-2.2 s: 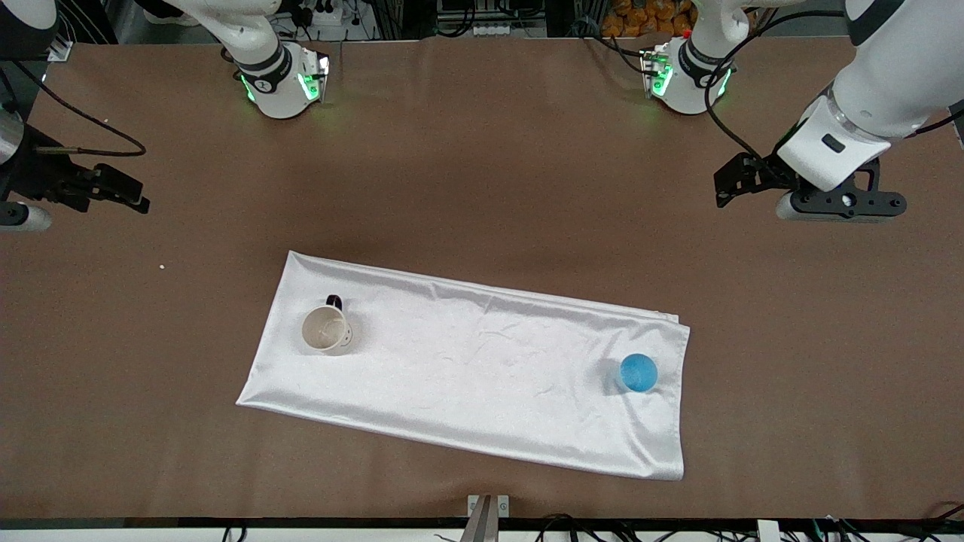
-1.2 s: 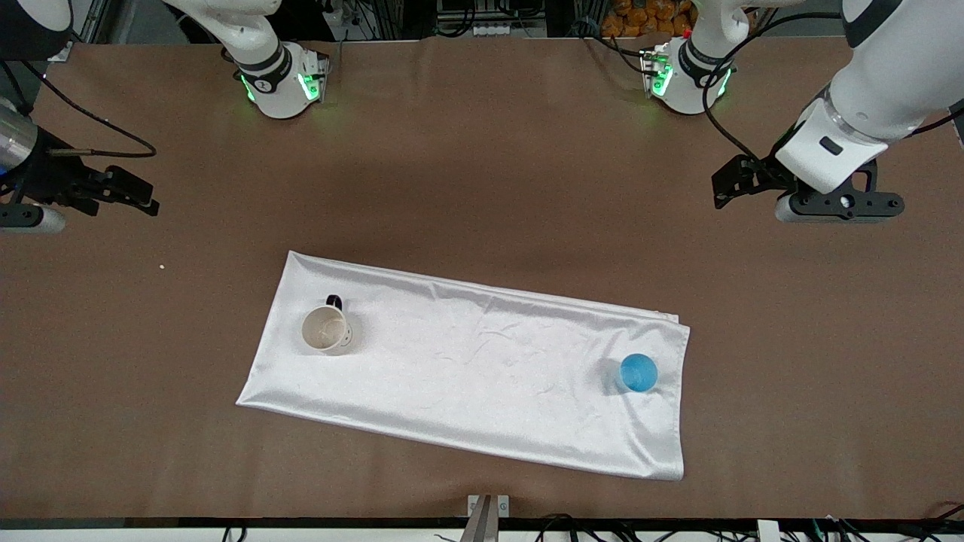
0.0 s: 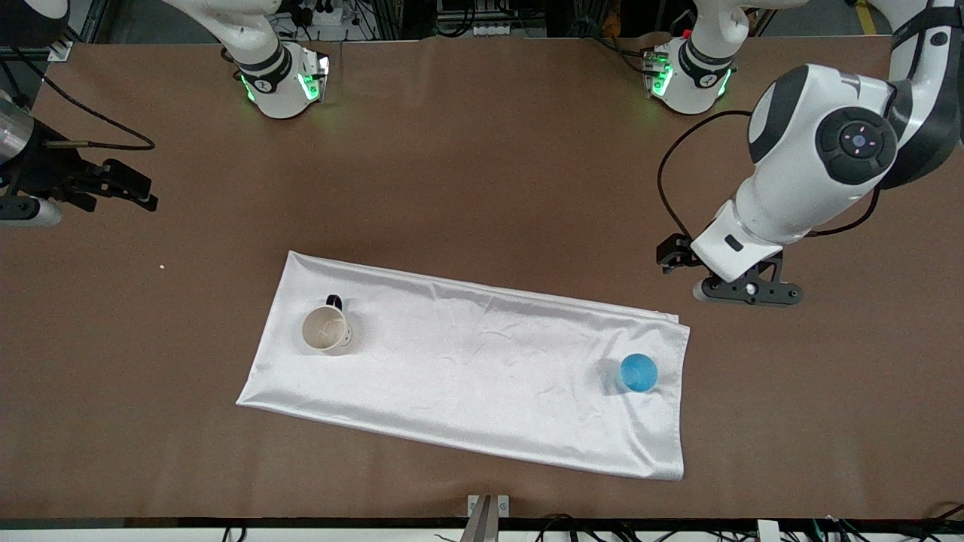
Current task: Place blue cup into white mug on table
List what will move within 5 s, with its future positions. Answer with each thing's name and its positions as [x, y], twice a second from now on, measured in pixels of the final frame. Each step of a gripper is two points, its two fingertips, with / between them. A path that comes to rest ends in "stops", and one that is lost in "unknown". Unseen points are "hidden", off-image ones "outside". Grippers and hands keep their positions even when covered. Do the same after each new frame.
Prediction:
white mug: [327, 328] [327, 328] [327, 328] [327, 328] [327, 328] [327, 328] [327, 328] [325, 334] [323, 342] [326, 341] [352, 308]
robot's left gripper: [666, 270]/[720, 275] [636, 307]/[687, 314] [622, 323]/[671, 330] [610, 330]/[657, 338] [601, 341]/[646, 350] [597, 343]/[641, 354] [596, 350]/[639, 363] [594, 353]/[636, 368] [593, 355]/[633, 370] [602, 362]/[624, 370] [614, 369]/[616, 370]
robot's right gripper: [97, 206]/[154, 206] [114, 210]/[170, 209] [166, 242]/[219, 238] [254, 288]/[301, 283] [282, 291]/[324, 287] [310, 292]/[349, 286] [324, 306]/[361, 301] [319, 319]/[356, 314] [328, 325]/[342, 323] [321, 322]/[329, 321] [316, 285]/[324, 284]

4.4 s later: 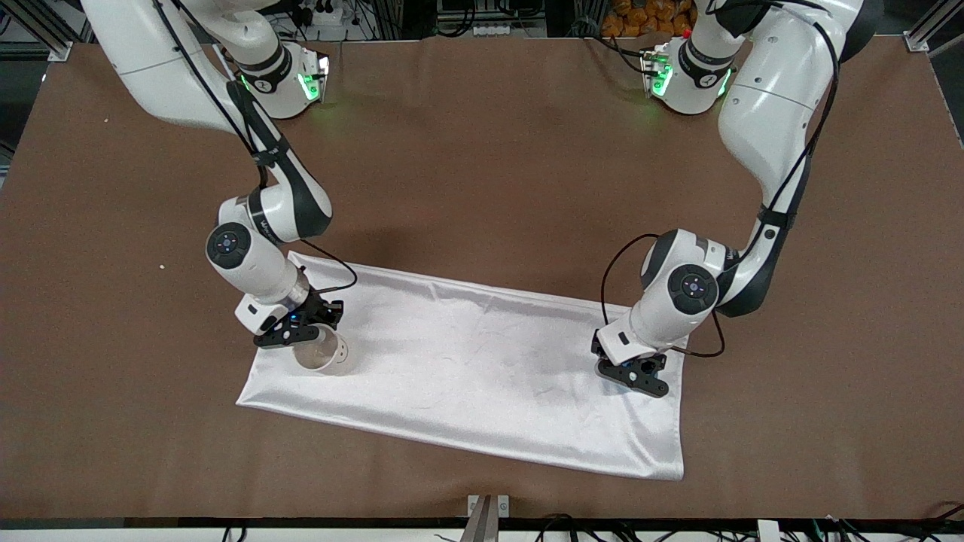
white mug: [321, 348] [347, 315] [374, 282] [419, 248] [446, 215] [445, 218] [444, 220] [447, 229] stops
blue cup: hidden hidden hidden [655, 375] [712, 334] [727, 300] [741, 267] [732, 263] [732, 263] [712, 261] [634, 259]
robot's left gripper: [599, 360]/[627, 370] [614, 369]/[616, 370] [616, 373]/[619, 374] [638, 368]/[640, 369] [692, 326]/[695, 327] [725, 272]/[728, 273] [720, 259]/[723, 259] [711, 256]/[714, 256] [711, 256]/[714, 256] [698, 255]/[702, 256] [620, 258]/[623, 259]
robot's right gripper: [325, 328]/[332, 327] [311, 291]/[319, 290] [377, 258]/[385, 258] [420, 226]/[428, 226] [448, 195]/[455, 195] [444, 197]/[451, 197] [446, 200]/[453, 201] [445, 205]/[460, 207] [435, 198]/[473, 203] [412, 208]/[452, 213] [330, 260]/[372, 264]

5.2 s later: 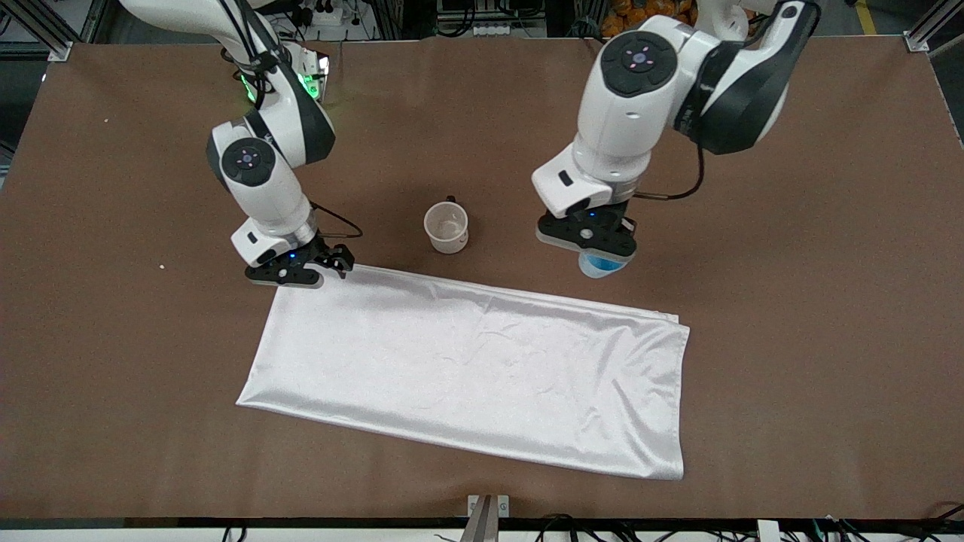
blue cup: [602, 257] [539, 250] [479, 223] [463, 220] [452, 220] [448, 222] stops
robot's left gripper: [579, 248]/[581, 249] [515, 242]/[517, 243] [459, 215]/[461, 216] [442, 213]/[445, 214] [430, 211]/[432, 212] [432, 216]/[434, 216] [427, 217]/[440, 222] [412, 217]/[450, 232] [465, 234]/[516, 242] [590, 234]/[652, 237] [686, 230]/[748, 229]
robot's right gripper: [298, 272]/[341, 275] [239, 283]/[286, 284] [194, 268]/[243, 267] [185, 225]/[234, 224] [157, 219]/[210, 219] [116, 208]/[176, 206] [105, 202]/[166, 201] [85, 203]/[147, 204] [87, 195]/[148, 195] [89, 197]/[149, 197] [86, 206]/[147, 204]

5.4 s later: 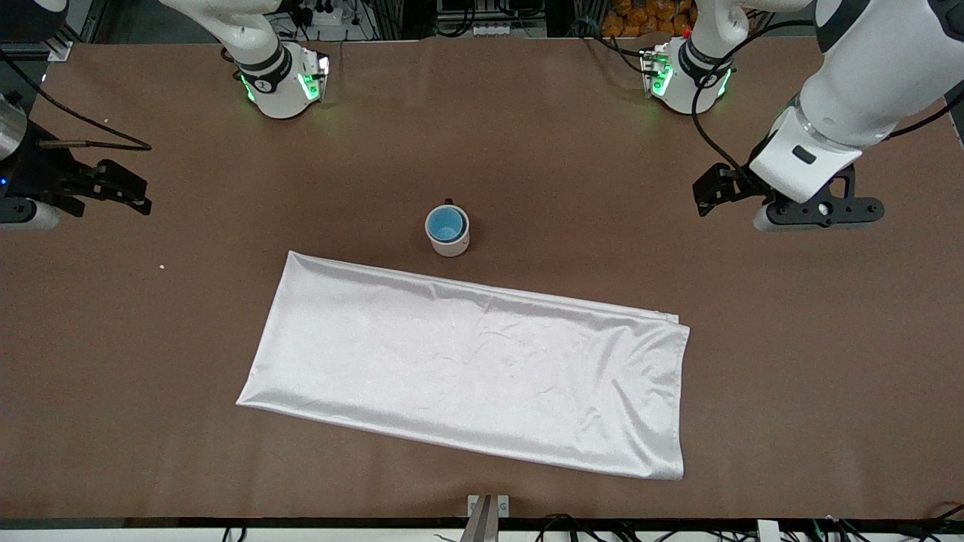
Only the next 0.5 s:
robot's left gripper: [702, 212]/[761, 210] [736, 203]/[794, 198]

